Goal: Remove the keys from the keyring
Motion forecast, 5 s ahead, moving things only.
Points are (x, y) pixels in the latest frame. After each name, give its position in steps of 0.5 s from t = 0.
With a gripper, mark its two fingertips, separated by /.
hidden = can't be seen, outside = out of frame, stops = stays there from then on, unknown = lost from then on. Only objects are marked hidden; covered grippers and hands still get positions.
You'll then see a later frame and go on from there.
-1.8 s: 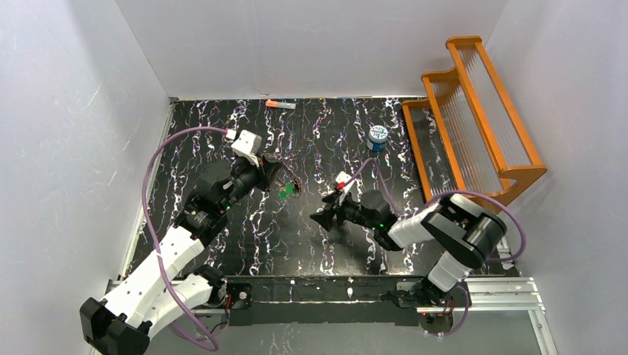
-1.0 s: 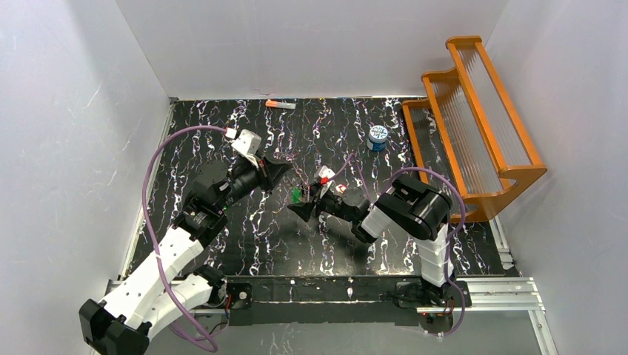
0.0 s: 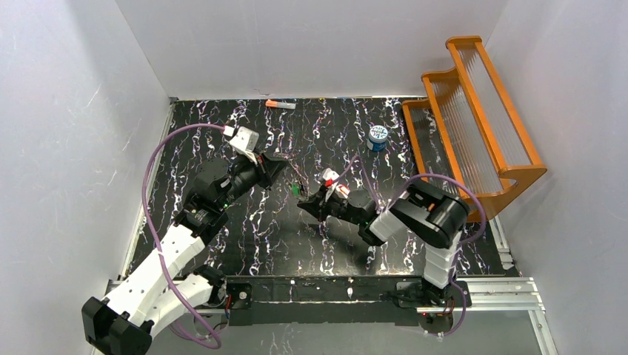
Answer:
large metal keyring with green and black keys: (297, 179) (301, 192) (298, 208) (312, 208) (315, 210) (315, 212) (313, 214) (313, 217) (314, 218) (313, 220) (313, 223)
robot's left gripper: (285, 158)/(287, 159) (276, 172)/(278, 173) (254, 189)/(265, 186) (265, 187)/(283, 187) (297, 167)/(309, 177) (308, 178)/(313, 193) (312, 181)/(316, 192) (308, 172)/(315, 182) (305, 180)/(309, 192) (314, 189)/(315, 200) (318, 199)/(318, 203)
robot's right gripper: (298, 202)/(298, 202) (317, 202)/(317, 202) (330, 198)/(330, 198) (329, 193)/(329, 193) (328, 191)/(328, 191) (327, 189)/(327, 189) (323, 195)/(323, 195) stops

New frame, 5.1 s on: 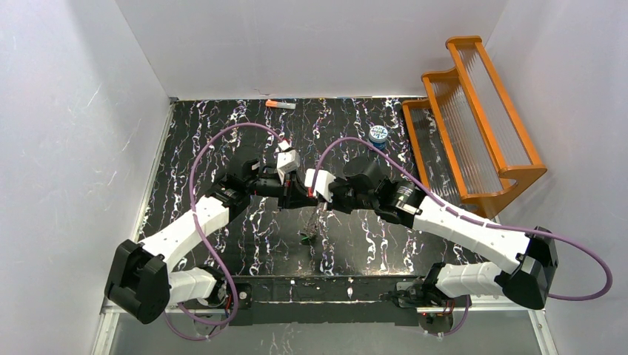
robot's right gripper: (323, 199)/(323, 199) (332, 201)/(332, 201) (330, 210)/(330, 210) (326, 213)/(326, 213) (329, 207)/(329, 207) (329, 204)/(329, 204) (326, 206)/(326, 206) (326, 205)/(326, 205) (335, 207)/(335, 207) (331, 213)/(331, 213) (331, 214)/(331, 214)

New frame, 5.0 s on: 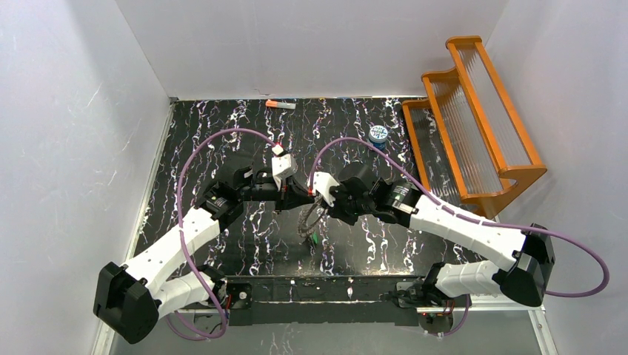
large metal keyring with green and black keys: (311, 221) (312, 222) (315, 224) (320, 226) (323, 230) (306, 232) (308, 230) (311, 229) (311, 225) (312, 224) (316, 225)
robot's left gripper: (314, 197)/(315, 198) (314, 196)/(314, 197) (315, 197)/(315, 199) (311, 191)/(313, 203) (305, 190)/(306, 205) (313, 200)/(311, 216) (318, 210)/(315, 221) (316, 217)/(316, 219) (317, 212)/(317, 215) (319, 204)/(319, 206) (319, 199)/(319, 204)
robot's right gripper: (331, 214)/(331, 214) (332, 209)/(332, 209) (330, 203)/(330, 203) (327, 202)/(327, 202) (327, 204)/(327, 204) (318, 208)/(318, 208) (315, 204)/(315, 204) (316, 204)/(316, 204) (325, 203)/(325, 203) (332, 207)/(332, 207) (333, 204)/(333, 204)

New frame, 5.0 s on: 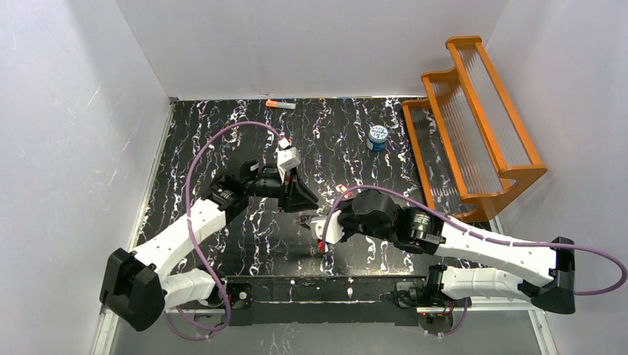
large metal keyring with green and black keys: (316, 225) (321, 232) (323, 241) (306, 230) (307, 229) (310, 227) (310, 224) (309, 222) (302, 204) (304, 195) (308, 200)
robot's left gripper: (318, 198)/(319, 204) (317, 201)/(316, 215) (319, 209)/(315, 222) (318, 218)/(316, 223) (317, 218)/(316, 221) (319, 209)/(319, 210) (321, 200)/(322, 202) (318, 196)/(319, 197) (312, 182)/(313, 183) (311, 175)/(312, 176) (315, 182)/(315, 184)
robot's right gripper: (333, 204)/(333, 204) (328, 205)/(328, 205) (321, 206)/(321, 206) (319, 203)/(319, 203) (323, 201)/(323, 201) (329, 200)/(329, 200) (337, 201)/(337, 201) (335, 206)/(335, 206) (326, 223)/(329, 211) (334, 191)/(342, 178) (324, 190)/(327, 182)

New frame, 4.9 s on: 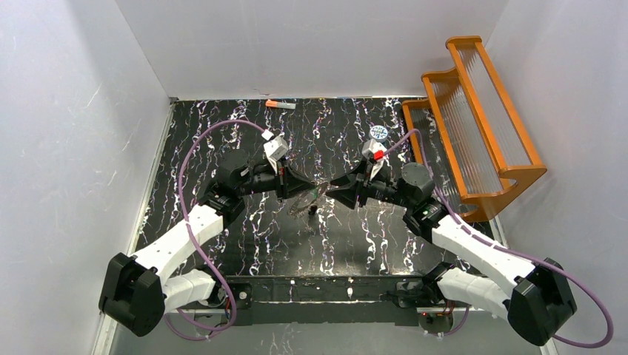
large metal keyring with green and black keys: (308, 199) (309, 204) (307, 202) (309, 204) (314, 213) (316, 217) (317, 222) (318, 229) (320, 234) (324, 226) (324, 225)
robot's left gripper: (314, 182)/(315, 183) (316, 183)/(316, 184) (316, 181)/(317, 183) (318, 183)/(318, 184) (316, 184)/(318, 192) (315, 191)/(316, 201) (319, 195)/(319, 205) (322, 206)/(321, 211) (322, 210)/(321, 211) (321, 204)/(322, 205) (319, 198)/(320, 205)
robot's right gripper: (326, 190)/(330, 181) (320, 189)/(323, 182) (318, 188)/(318, 185) (319, 188)/(319, 188) (323, 193)/(323, 193) (323, 198)/(323, 198) (323, 202)/(323, 202) (323, 206)/(323, 206) (323, 208)/(323, 208) (326, 205)/(326, 205) (327, 205)/(327, 205)

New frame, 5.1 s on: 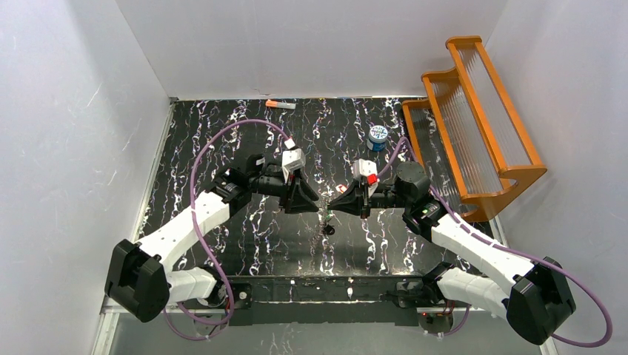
large metal keyring with green and black keys: (324, 225) (327, 229) (326, 230) (325, 230) (320, 220) (315, 215) (317, 216) (316, 219) (315, 226) stops
robot's left gripper: (319, 197)/(319, 208) (323, 202)/(321, 213) (325, 209)/(323, 215) (325, 208)/(325, 209) (323, 196)/(323, 197) (323, 192)/(323, 193) (320, 191)/(321, 193) (315, 190)/(317, 200) (318, 197)/(316, 210) (320, 207)/(319, 213) (320, 208)/(319, 211)

